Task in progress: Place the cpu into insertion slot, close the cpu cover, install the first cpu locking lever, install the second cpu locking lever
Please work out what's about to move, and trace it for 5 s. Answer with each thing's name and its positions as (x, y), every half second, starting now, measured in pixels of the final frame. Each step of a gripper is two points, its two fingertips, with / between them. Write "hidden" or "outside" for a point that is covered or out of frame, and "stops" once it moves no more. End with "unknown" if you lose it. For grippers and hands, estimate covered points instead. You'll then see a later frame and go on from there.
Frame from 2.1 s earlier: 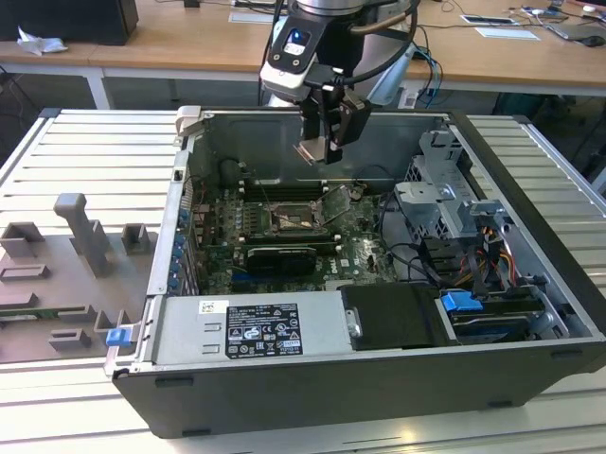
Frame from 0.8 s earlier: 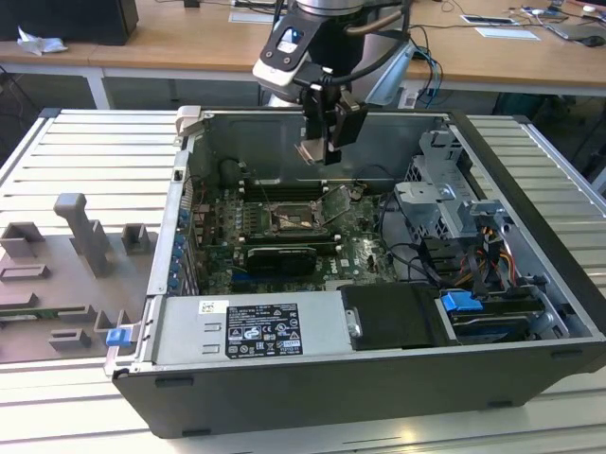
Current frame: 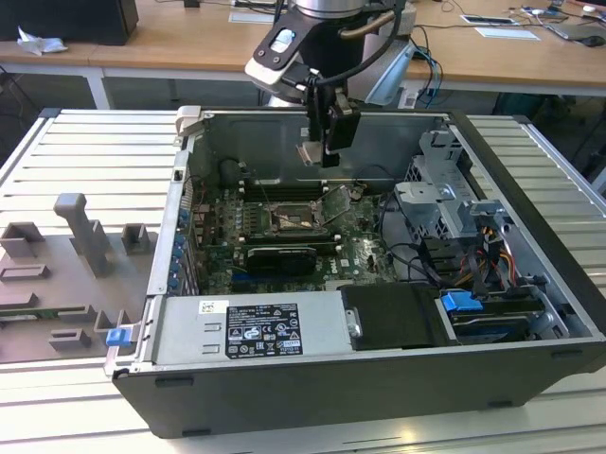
square silver CPU: (316, 152) (316, 154) (316, 156) (316, 157) (316, 159) (316, 161) (316, 162) (316, 163) stops
gripper: (329, 167)/(317, 147) (328, 170)/(319, 149) (328, 171)/(319, 150) (327, 173)/(319, 152) (327, 175)/(319, 154) (327, 177)/(318, 156) (327, 178)/(318, 157) stops

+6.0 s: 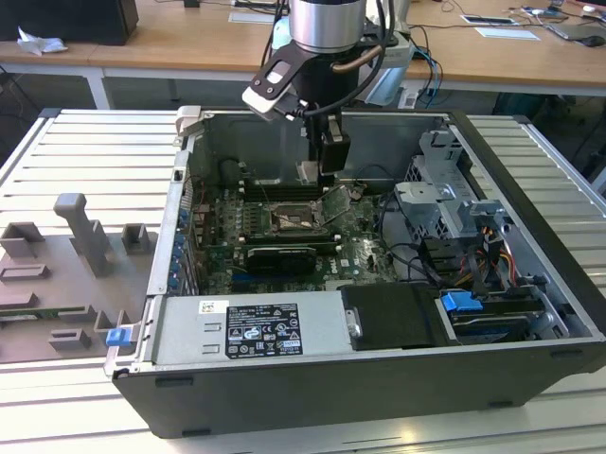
square silver CPU: (314, 171) (314, 174) (314, 176) (314, 178) (313, 179) (312, 182) (311, 186) (308, 192) (306, 197) (303, 202) (301, 205)
gripper: (325, 188)/(317, 167) (324, 191)/(317, 170) (323, 192)/(318, 171) (323, 193)/(319, 172) (322, 195)/(318, 174) (321, 198)/(317, 176) (319, 202)/(316, 181) (317, 211)/(314, 189) (314, 216)/(310, 195) (308, 218)/(305, 197) (306, 220)/(302, 200)

